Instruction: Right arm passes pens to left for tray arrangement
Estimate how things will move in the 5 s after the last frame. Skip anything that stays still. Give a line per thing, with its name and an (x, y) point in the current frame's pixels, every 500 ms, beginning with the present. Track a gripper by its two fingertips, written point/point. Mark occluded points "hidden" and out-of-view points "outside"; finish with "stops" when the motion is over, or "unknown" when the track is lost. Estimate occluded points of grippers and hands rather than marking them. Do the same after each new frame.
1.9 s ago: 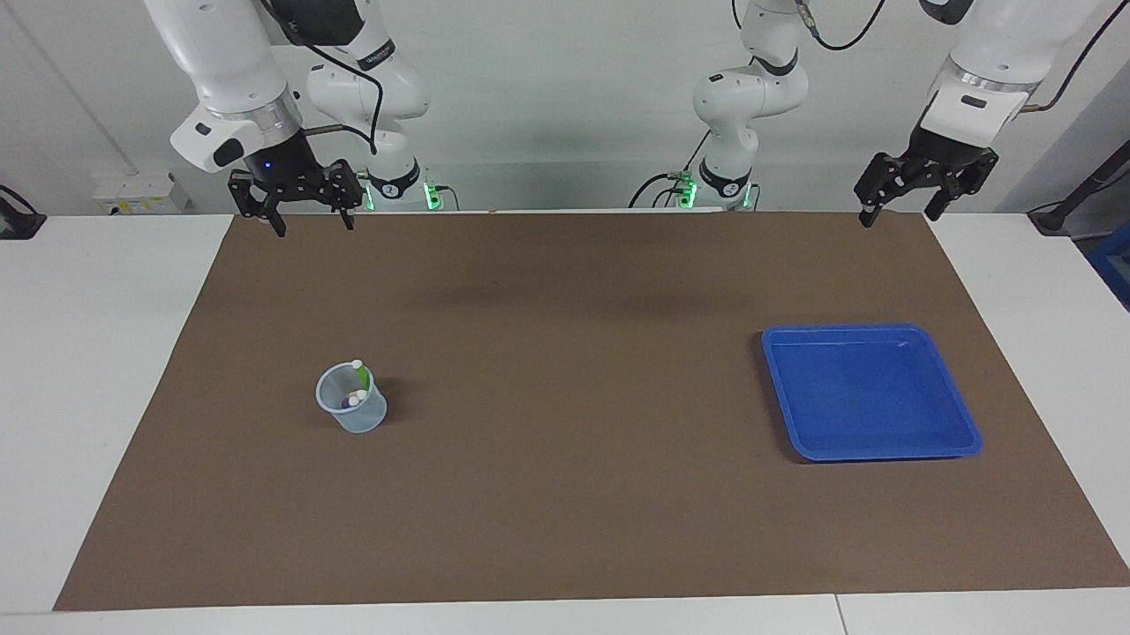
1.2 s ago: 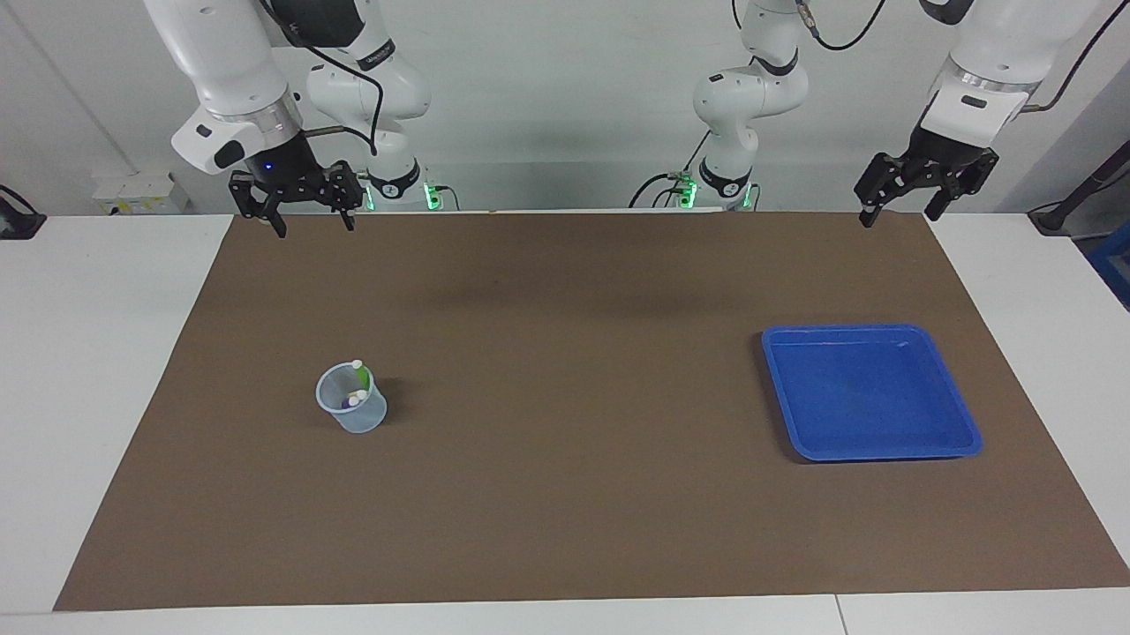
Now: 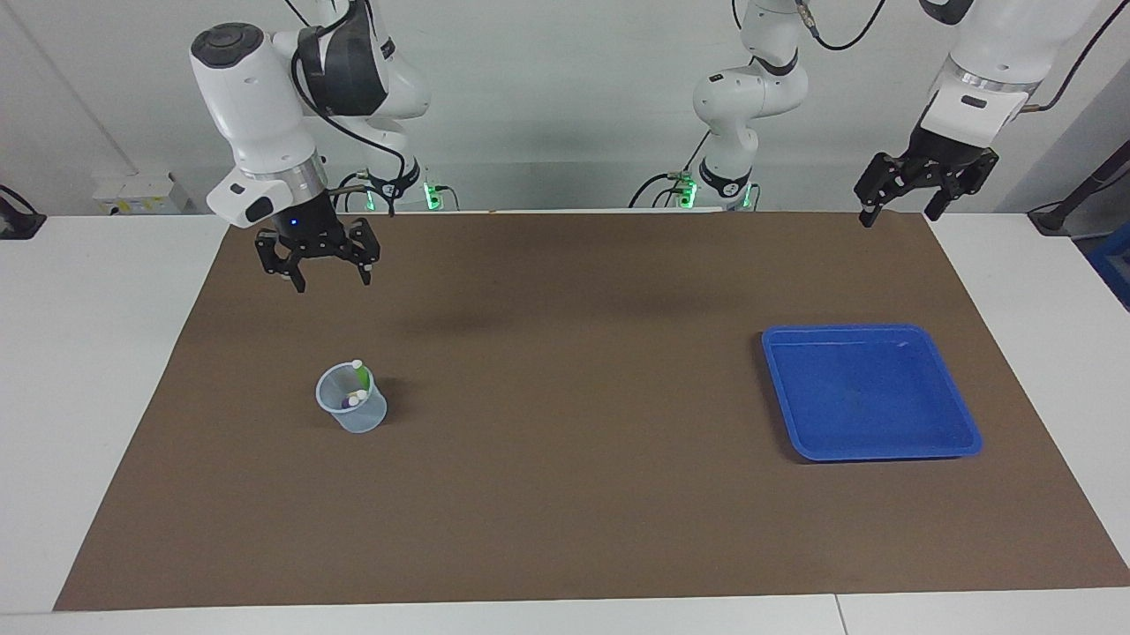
green pen: (364, 390) (364, 390) (364, 390) (364, 390) (364, 390) (361, 388) (346, 376) (330, 340) (345, 278) (393, 233) (427, 215)
robot's left gripper: (870, 222)/(931, 215) (870, 222)/(931, 215) (870, 222)/(931, 215) (870, 222)/(931, 215) (870, 222)/(931, 215) (870, 222)/(931, 215) (873, 222)/(933, 215) (870, 242)/(932, 237) (876, 259)/(934, 251) (846, 250)/(888, 232) (807, 240)/(835, 216)
robot's right gripper: (306, 290)/(366, 283) (318, 351)/(377, 343) (327, 379)/(380, 372) (344, 376)/(379, 371) (354, 373)/(370, 371) (354, 373)/(365, 371) (329, 368)/(339, 366) (313, 331)/(324, 329) (323, 263)/(335, 260) (379, 215)/(390, 212) (408, 196)/(418, 193)

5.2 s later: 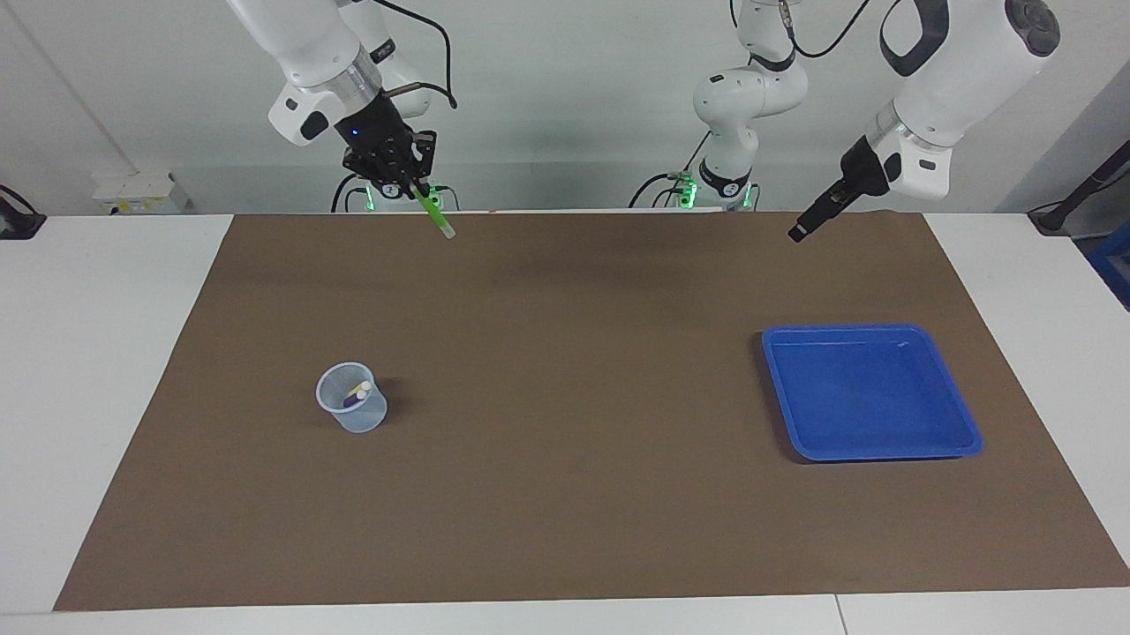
green pen: (434, 212) (480, 220) (537, 248) (580, 267) (610, 269) (647, 265) (668, 258) (671, 251) (671, 245) stops
robot's left gripper: (796, 237)/(825, 213) (793, 234)/(817, 210) (767, 230)/(771, 195) (756, 231)/(750, 194) (733, 254)/(722, 219) (663, 241)/(661, 206) (666, 243)/(662, 209) (718, 260)/(702, 226) (717, 260)/(701, 227) (696, 264)/(682, 234) (681, 265)/(670, 241)
robot's right gripper: (416, 194)/(427, 193) (460, 201)/(470, 200) (511, 216)/(519, 216) (564, 259)/(569, 261) (581, 246)/(583, 251) (620, 243)/(620, 250) (649, 233)/(650, 240) (649, 226)/(651, 234) (649, 225)/(651, 233) (648, 226)/(650, 234) (656, 221)/(658, 228)

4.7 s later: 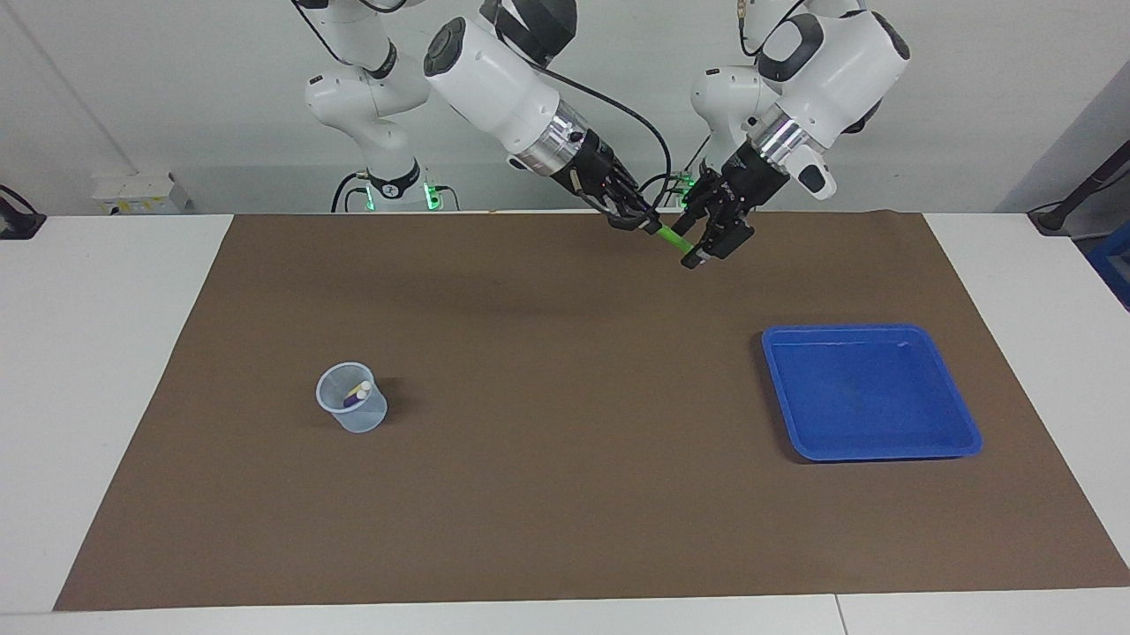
green pen: (674, 242) (676, 240) (676, 240) (678, 240) (688, 235) (720, 236) (759, 239) (802, 252) (834, 285) (843, 318) (837, 346)
robot's left gripper: (688, 266)/(675, 237) (683, 266)/(672, 242) (677, 259)/(673, 249) (677, 256)/(674, 250) (686, 250)/(684, 244) (711, 248)/(711, 243) (749, 252)/(752, 249) (805, 266)/(811, 265) (832, 298)/(838, 297) (839, 328)/(845, 327) (827, 356)/(835, 356)
robot's right gripper: (655, 221)/(657, 228) (656, 222)/(658, 229) (656, 222)/(658, 229) (656, 220)/(658, 228) (620, 205)/(637, 233) (537, 201)/(565, 231) (465, 241)/(506, 261) (421, 290)/(469, 308) (375, 333)/(421, 354) (341, 360)/(380, 380) (340, 366)/(373, 383)

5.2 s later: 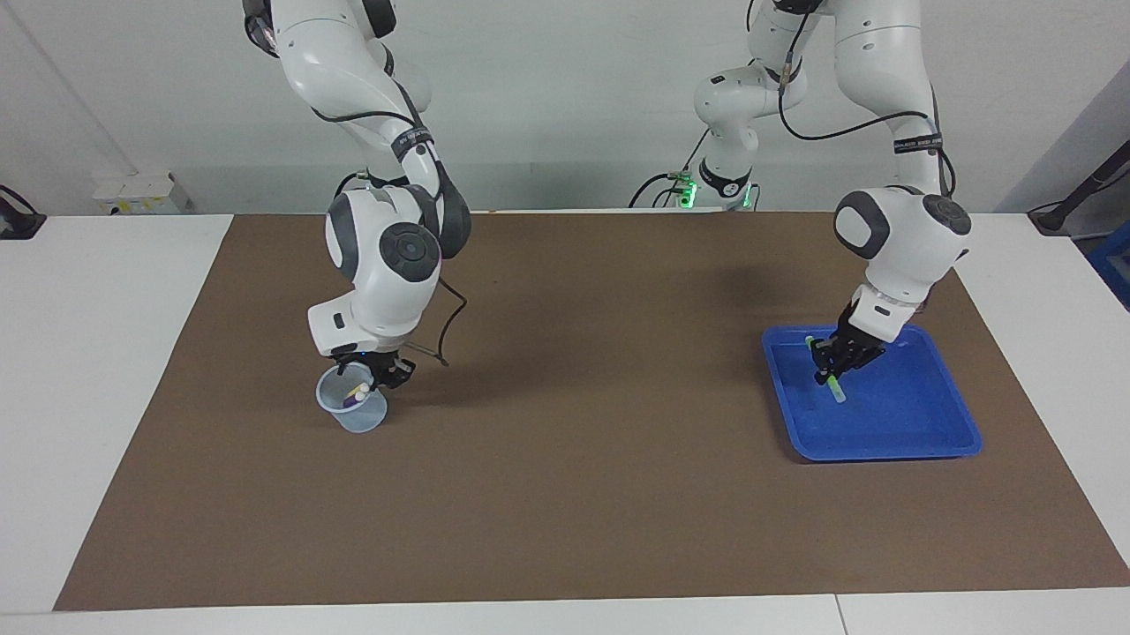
green pen: (826, 369) (826, 379) (819, 385) stops
yellow pen: (355, 395) (355, 395) (355, 395) (356, 393) (357, 392) (357, 391) (359, 390) (363, 377) (369, 347) (390, 308) (399, 282)
robot's left gripper: (821, 382)/(828, 381) (823, 394)/(831, 394) (814, 398)/(821, 398) (810, 398)/(822, 398) (799, 395)/(840, 393) (803, 396)/(844, 394) (809, 396)/(850, 394) (814, 397)/(856, 395) (821, 401)/(867, 403) (813, 397)/(855, 397) (801, 394)/(840, 390)
robot's right gripper: (343, 371)/(374, 387) (345, 375)/(374, 389) (349, 380)/(377, 393) (356, 384)/(370, 391) (358, 387)/(369, 392) (359, 388)/(368, 392) (360, 387)/(370, 392) (368, 368)/(379, 371) (372, 337)/(384, 340) (384, 292)/(396, 294) (396, 266)/(408, 268)

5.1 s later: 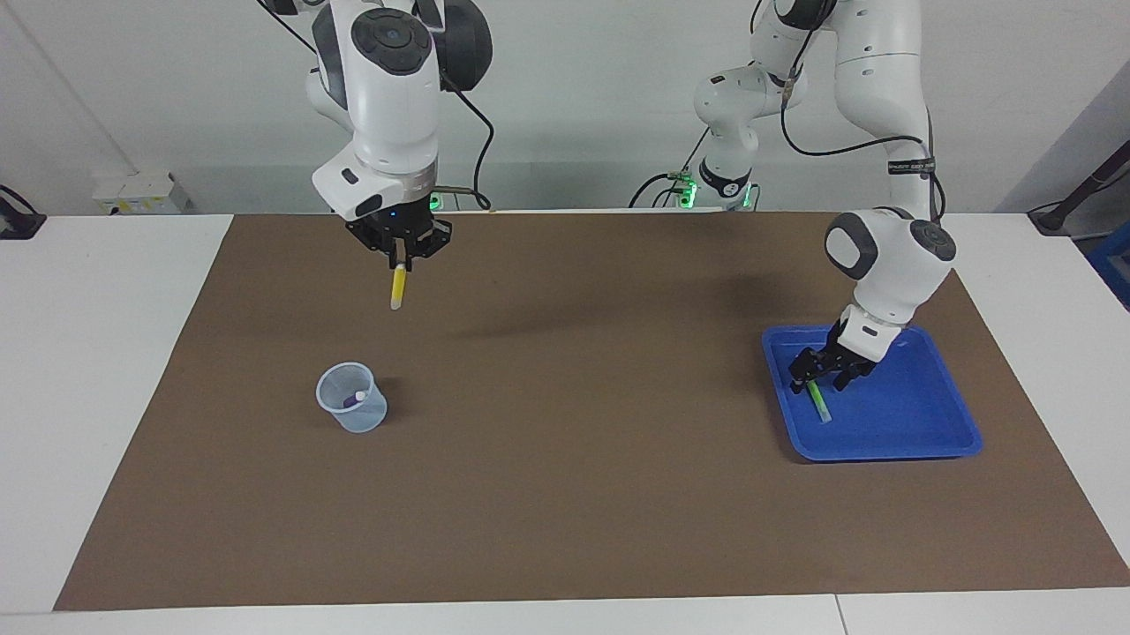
yellow pen: (399, 279) (441, 272) (464, 272) (485, 280) (505, 287) (537, 284) (567, 275) (595, 270) (622, 268) (633, 272) (644, 272)
robot's left gripper: (798, 393)/(837, 390) (794, 392)/(833, 389) (788, 387)/(827, 384) (788, 386)/(827, 383) (787, 385)/(826, 382) (787, 385)/(827, 382) (790, 386)/(830, 383) (822, 383)/(862, 377) (819, 327)/(853, 315) (835, 282)/(871, 275) (824, 290)/(857, 280)
robot's right gripper: (396, 265)/(409, 266) (435, 256)/(447, 257) (457, 255)/(469, 255) (474, 260)/(486, 260) (491, 266)/(502, 266) (521, 265)/(531, 267) (551, 253)/(559, 255) (569, 249)/(577, 251) (601, 242)/(609, 243) (617, 246)/(624, 248) (626, 244)/(633, 246)

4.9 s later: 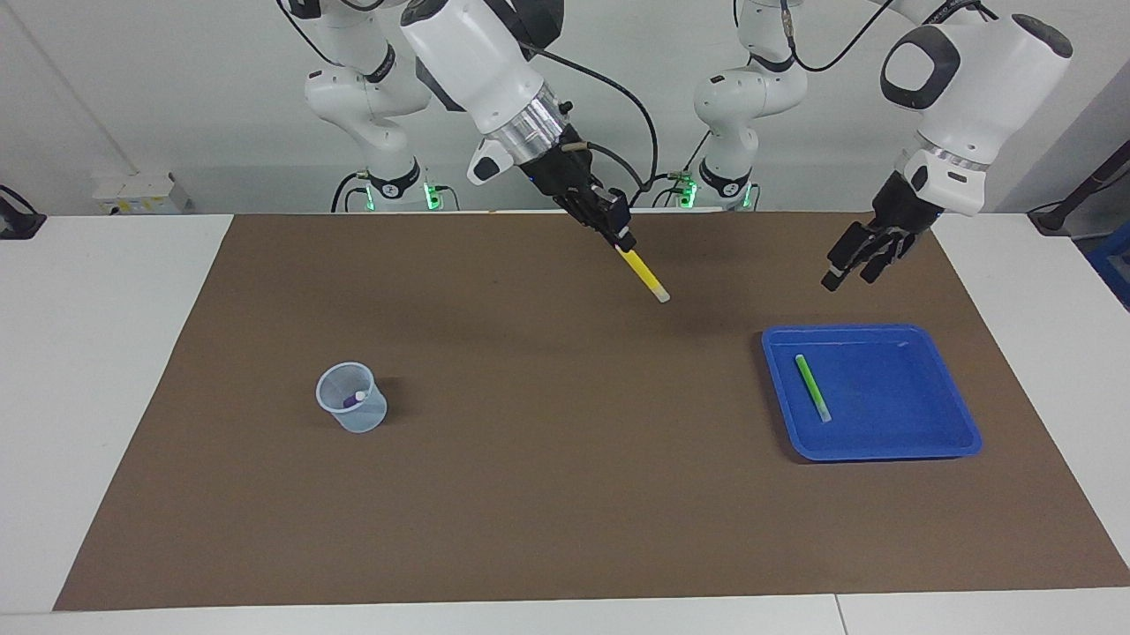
yellow pen: (641, 272) (653, 272) (666, 266) (669, 261) (669, 261) (669, 261) (673, 262) (689, 258) (722, 262) (797, 286) (843, 320)
robot's left gripper: (831, 287)/(866, 280) (798, 292)/(801, 268) (762, 296)/(739, 264) (722, 292)/(698, 258) (694, 292)/(675, 258) (674, 279)/(669, 270) (674, 278)/(671, 271) (694, 274)/(692, 267) (721, 277)/(722, 272) (796, 295)/(802, 294) (834, 334)/(842, 333)
robot's right gripper: (622, 245)/(630, 247) (631, 246)/(639, 248) (645, 243)/(652, 246) (648, 240)/(655, 242) (648, 239)/(655, 242) (649, 239)/(656, 242) (647, 238)/(657, 241) (622, 223)/(655, 236) (568, 230)/(614, 241) (457, 266)/(513, 264) (382, 295)/(443, 285)

